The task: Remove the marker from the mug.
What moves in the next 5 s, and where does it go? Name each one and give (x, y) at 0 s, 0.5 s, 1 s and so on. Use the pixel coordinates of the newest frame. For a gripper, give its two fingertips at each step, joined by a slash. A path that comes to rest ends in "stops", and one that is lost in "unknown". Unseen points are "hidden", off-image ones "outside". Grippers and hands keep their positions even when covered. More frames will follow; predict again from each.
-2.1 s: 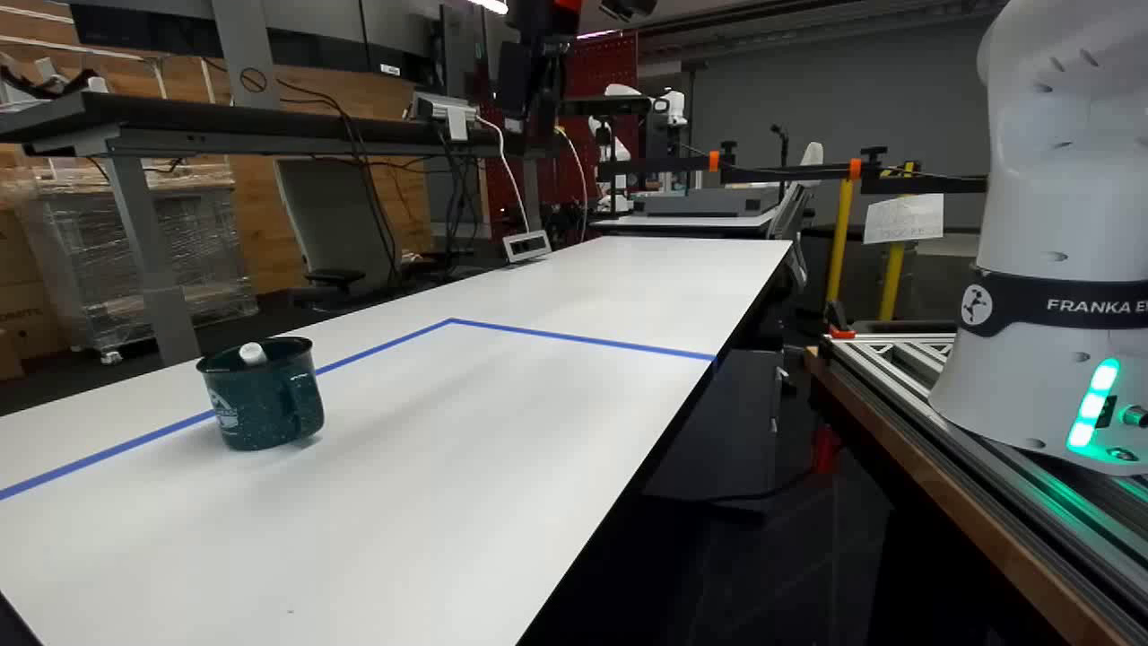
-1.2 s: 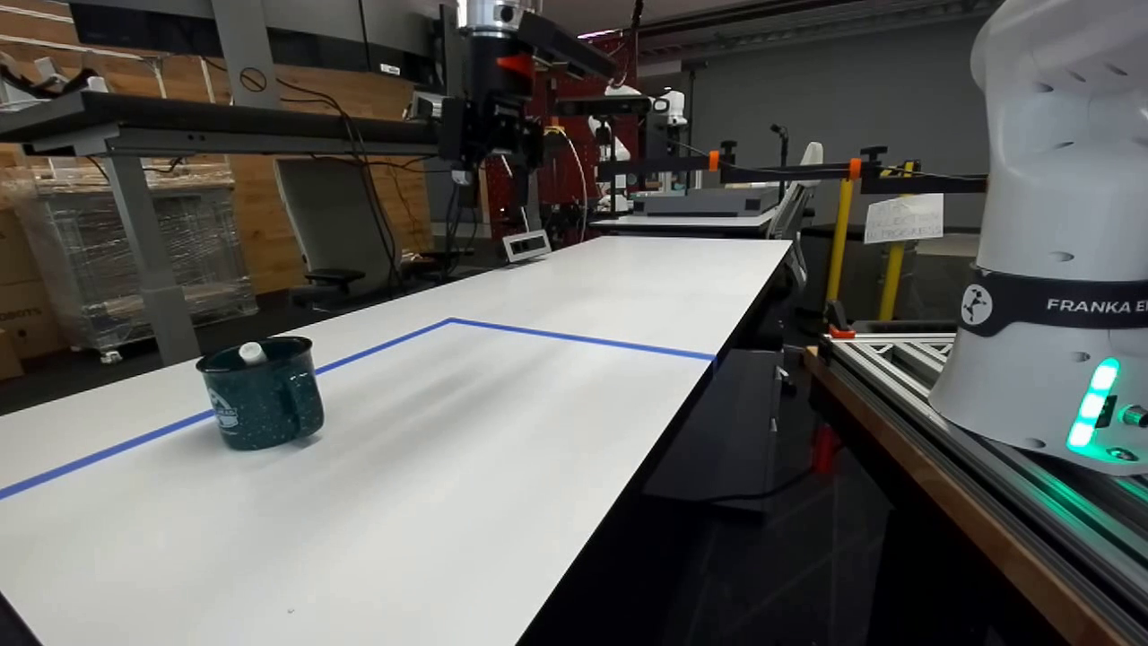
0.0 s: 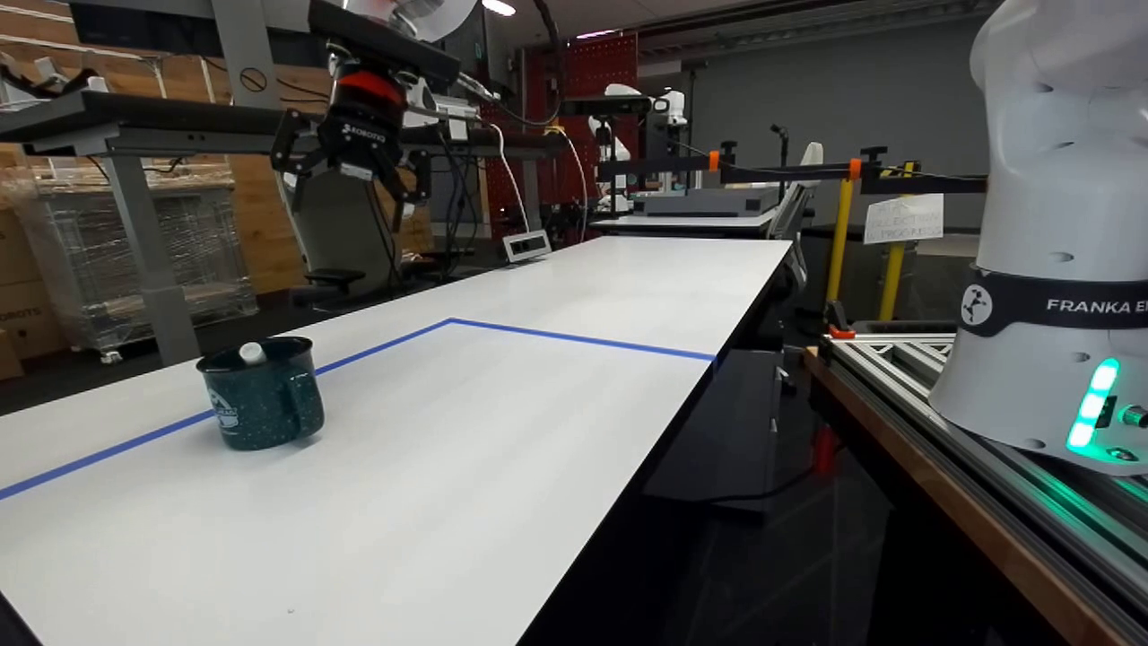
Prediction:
gripper: (395, 235)/(305, 216) (370, 262)/(279, 245) (370, 273)/(281, 259) (371, 277)/(282, 264) (363, 280)/(273, 268) (345, 298)/(254, 290) (322, 305)/(227, 300) (305, 326)/(225, 324) (290, 344)/(228, 344) (284, 349)/(231, 349) (283, 354)/(235, 354)

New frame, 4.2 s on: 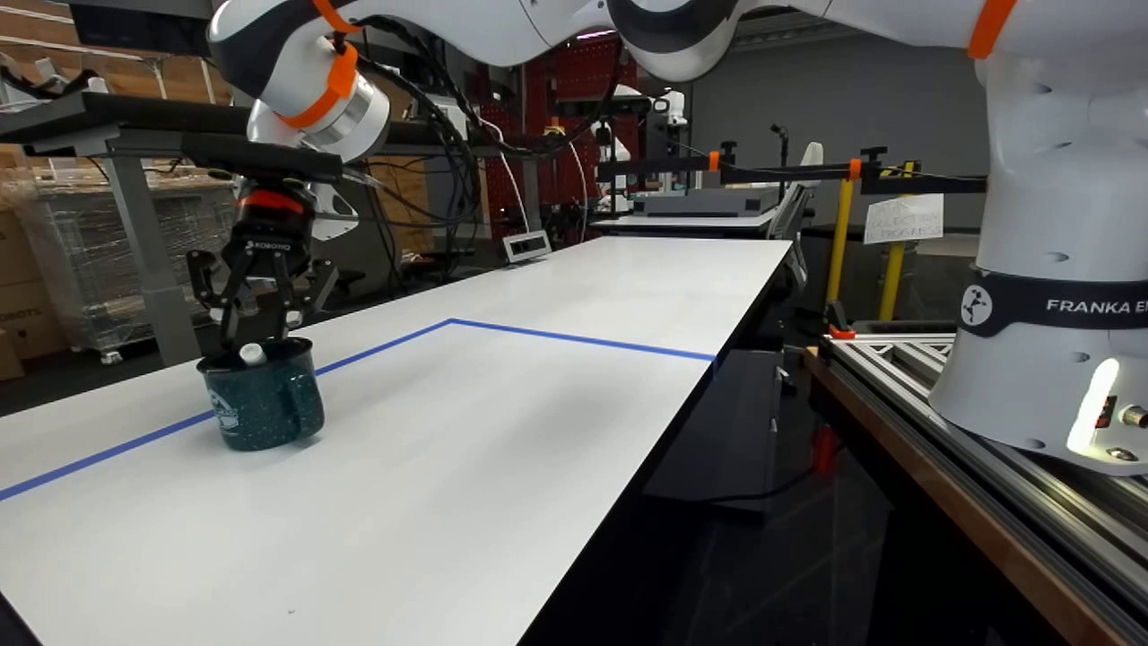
red and white marker: (264, 389) (264, 389) (264, 388) (265, 384) (263, 327) (283, 279) (327, 285) (364, 327) (357, 363) (371, 382) (388, 389)
gripper: (283, 347)/(231, 347) (285, 351)/(229, 351) (278, 355)/(241, 356) (273, 353)/(250, 353) (271, 301)/(248, 300) (286, 237)/(263, 236) (329, 257)/(308, 259) (366, 307)/(348, 311) (362, 357)/(345, 360) (374, 369)/(354, 372) (421, 317)/(358, 328)

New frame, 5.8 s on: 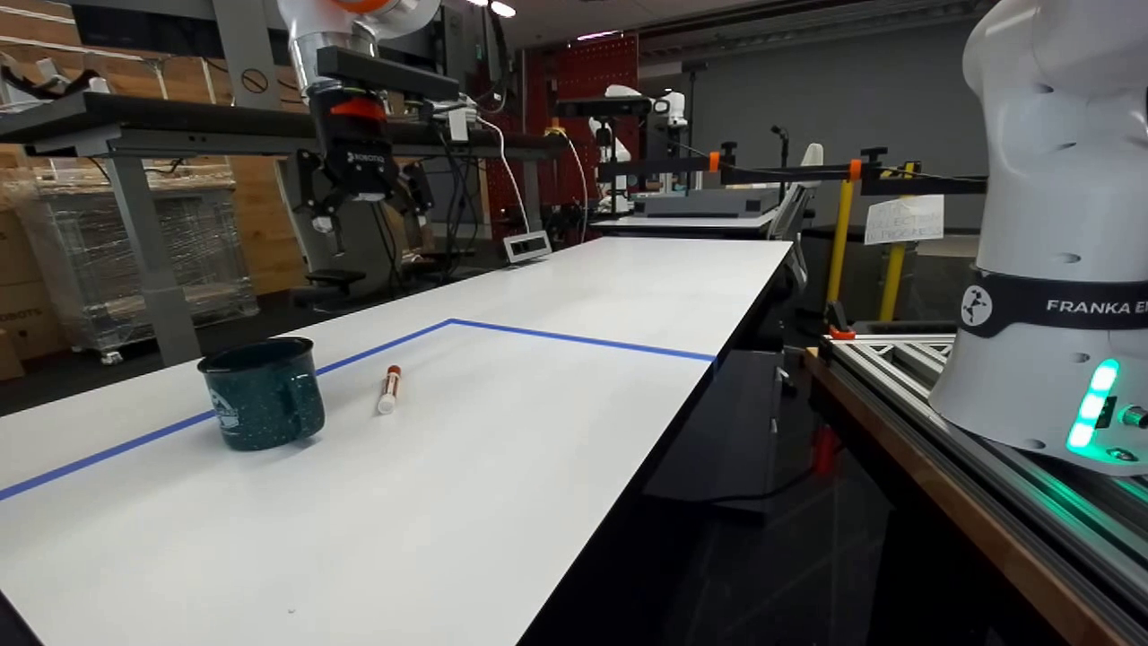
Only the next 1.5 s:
gripper: (415, 248)/(345, 254) (409, 235)/(346, 239) (431, 224)/(380, 224) (468, 208)/(429, 212)

